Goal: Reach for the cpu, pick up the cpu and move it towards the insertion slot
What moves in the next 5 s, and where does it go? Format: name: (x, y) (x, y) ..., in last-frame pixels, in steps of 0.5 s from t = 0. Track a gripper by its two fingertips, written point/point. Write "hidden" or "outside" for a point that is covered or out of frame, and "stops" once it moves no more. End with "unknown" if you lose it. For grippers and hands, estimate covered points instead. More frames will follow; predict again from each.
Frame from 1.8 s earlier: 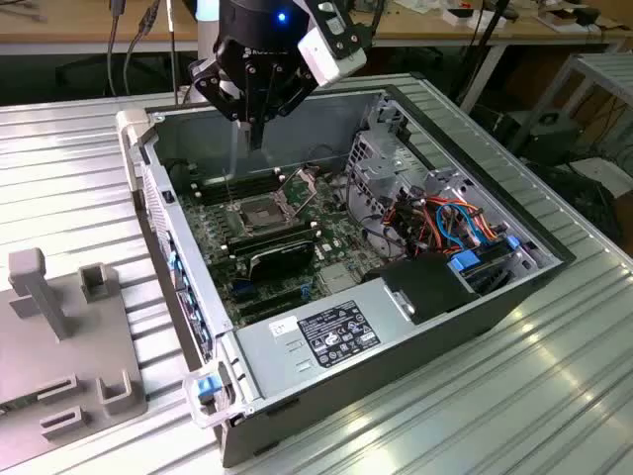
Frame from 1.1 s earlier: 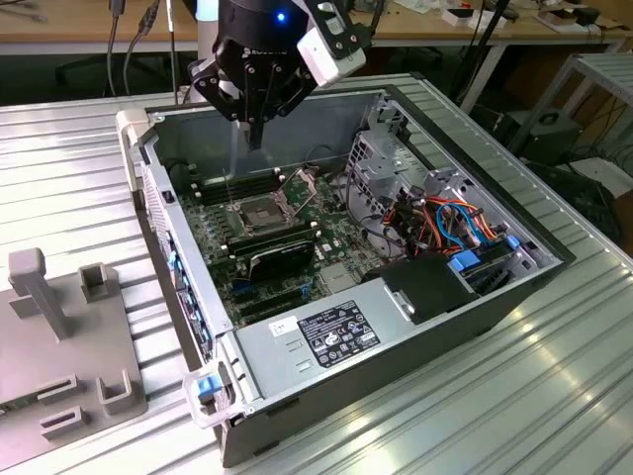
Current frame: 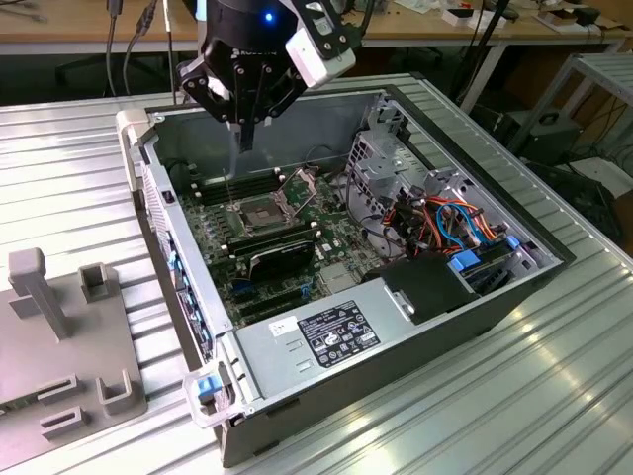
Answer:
gripper: (246, 153)/(246, 153) (243, 153)/(243, 154) (240, 154)/(239, 154) (236, 155)/(235, 155) (230, 156)/(229, 156) (224, 157)/(223, 157) (219, 158)/(218, 158) (213, 158)/(213, 159) (209, 159)/(208, 159) (204, 160)/(204, 160) (199, 161)/(198, 161)

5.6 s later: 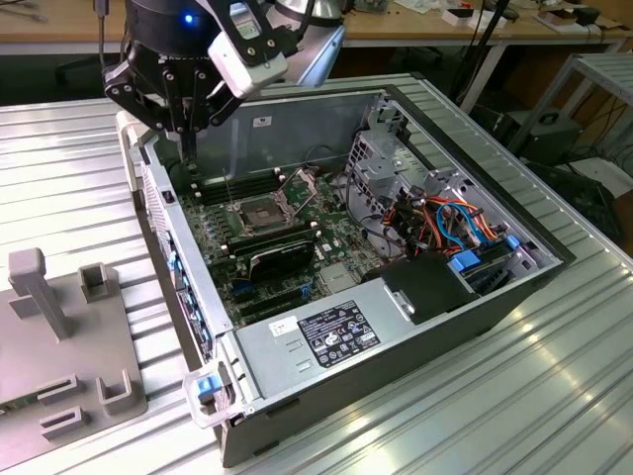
gripper: (191, 163)/(191, 163) (185, 163)/(185, 164) (180, 164)/(179, 164) (173, 166)/(172, 166) (165, 167)/(164, 167) (158, 168)/(158, 168) (152, 170)/(151, 170) (147, 170)/(146, 171) (140, 172)/(140, 172) (133, 173)/(133, 173) (127, 174)/(126, 174)

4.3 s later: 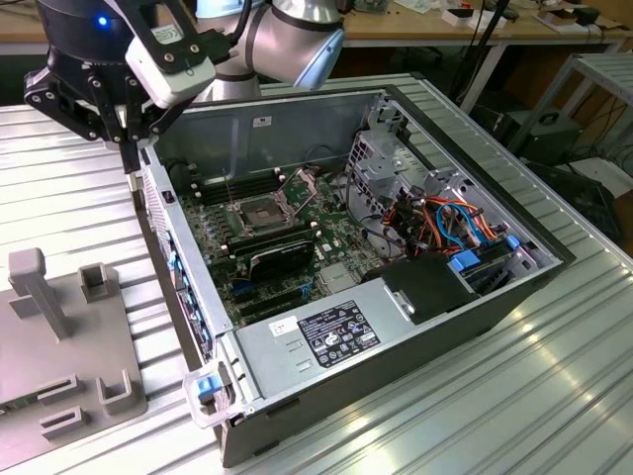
gripper: (136, 173)/(135, 173) (129, 174)/(129, 174) (123, 175)/(122, 175) (116, 176)/(115, 176) (109, 177)/(108, 177) (99, 179)/(99, 179) (93, 180)/(92, 180) (86, 182)/(86, 182) (80, 183)/(79, 183) (73, 184)/(73, 184) (65, 185)/(65, 185)

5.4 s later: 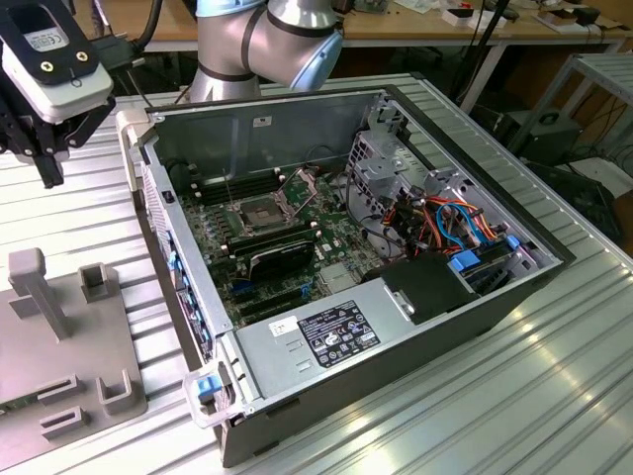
gripper: (60, 186)/(60, 186) (53, 188)/(52, 188) (43, 190)/(42, 190) (32, 192)/(31, 192) (23, 193)/(22, 193) (15, 195)/(14, 195) (6, 196)/(6, 196) outside outside outside outside

